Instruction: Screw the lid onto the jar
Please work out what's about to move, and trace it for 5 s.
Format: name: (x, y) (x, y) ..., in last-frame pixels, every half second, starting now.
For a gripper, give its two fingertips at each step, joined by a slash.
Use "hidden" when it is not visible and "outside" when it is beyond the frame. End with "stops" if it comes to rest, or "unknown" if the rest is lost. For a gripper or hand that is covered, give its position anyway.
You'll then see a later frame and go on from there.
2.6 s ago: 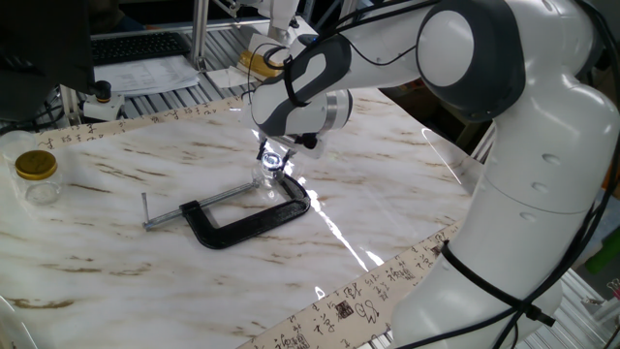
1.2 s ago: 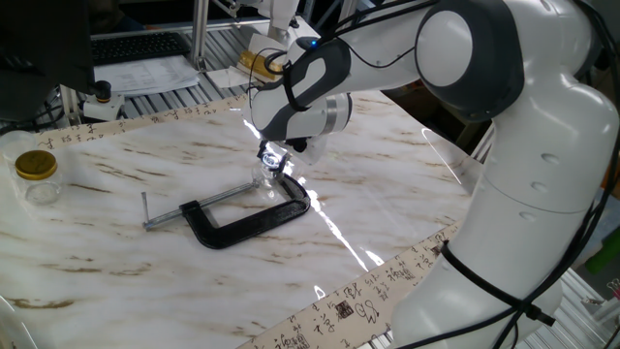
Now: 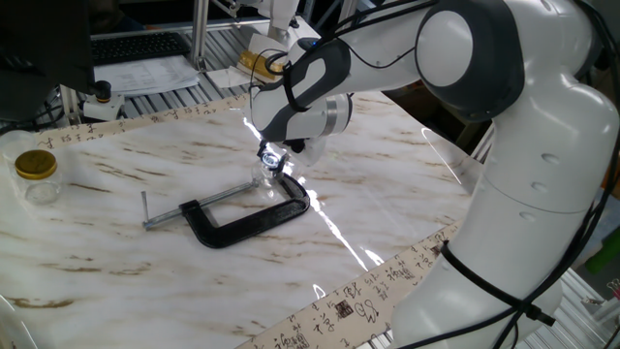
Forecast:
robot gripper: (260, 154)/(278, 171) (259, 154)/(279, 172) (258, 154)/(280, 174) (257, 154)/(281, 175) (256, 154)/(282, 177) (256, 154)/(283, 177) (255, 154)/(284, 176) (255, 154)/(287, 174) (254, 157)/(289, 171) (254, 159)/(291, 168) (254, 161)/(292, 165)

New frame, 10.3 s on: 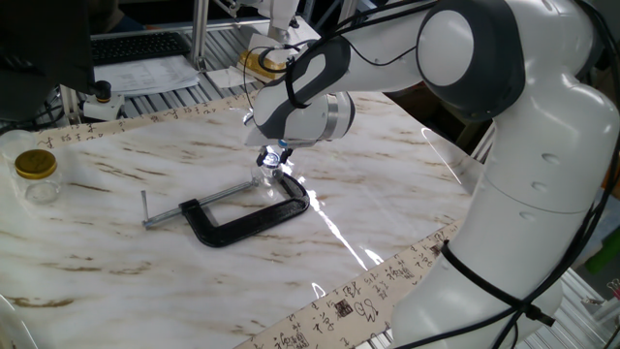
robot gripper: (259, 165)/(283, 162) (259, 165)/(283, 162) (260, 165)/(284, 163) (259, 164)/(284, 164) (259, 162)/(283, 166) (259, 161)/(283, 167) (259, 160)/(282, 168) (260, 159)/(282, 169) (260, 158)/(281, 170) (260, 157)/(283, 172) (257, 158)/(287, 177)

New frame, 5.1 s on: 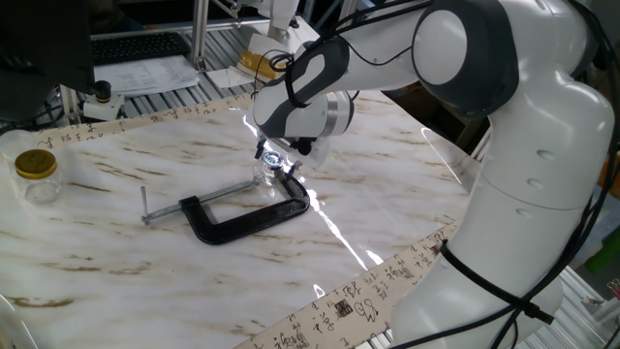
robot gripper: (257, 158)/(288, 177) (257, 158)/(288, 177) (256, 157)/(289, 175) (254, 159)/(291, 173) (254, 162)/(292, 170) (255, 165)/(294, 166) (255, 165)/(292, 162) (255, 165)/(291, 159) stops

